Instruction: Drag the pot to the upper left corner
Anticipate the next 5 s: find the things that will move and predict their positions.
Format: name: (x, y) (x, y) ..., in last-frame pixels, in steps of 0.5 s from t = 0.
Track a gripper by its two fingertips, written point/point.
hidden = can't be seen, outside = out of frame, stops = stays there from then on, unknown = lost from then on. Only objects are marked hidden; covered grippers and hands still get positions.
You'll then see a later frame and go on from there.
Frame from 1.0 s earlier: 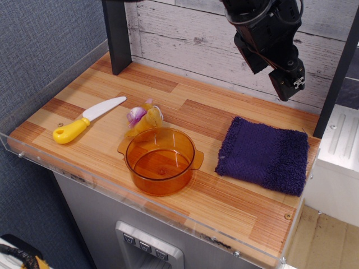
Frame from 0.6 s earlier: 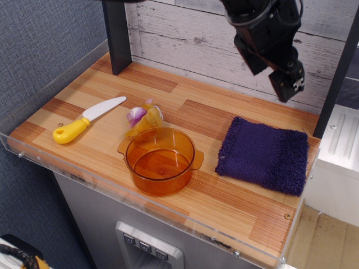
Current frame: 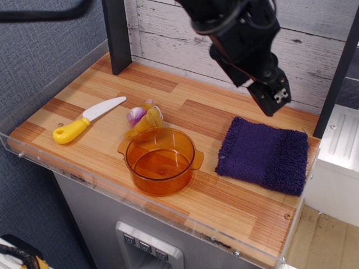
black robot gripper: (240, 85)/(269, 114) (190, 122)/(226, 158) (141, 142)/(177, 169) (134, 138)/(167, 162) (162, 142)/(190, 167) (172, 159)/(199, 185) (168, 177)/(195, 203) (166, 176)/(189, 199) (169, 173)/(186, 192) (174, 179)/(179, 185) (174, 175)/(179, 181)

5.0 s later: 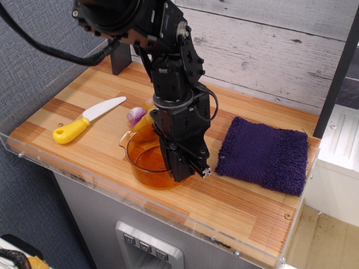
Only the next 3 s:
translucent orange pot: (161, 155) (183, 120) (181, 81) (142, 89) (125, 94) (150, 65) (158, 88)
black robot gripper: (174, 175)/(179, 181) (190, 136)/(196, 141) (189, 97)/(195, 103) (151, 103)/(157, 108) (134, 106)/(139, 110) (160, 73)/(164, 77) (168, 92)/(173, 96)

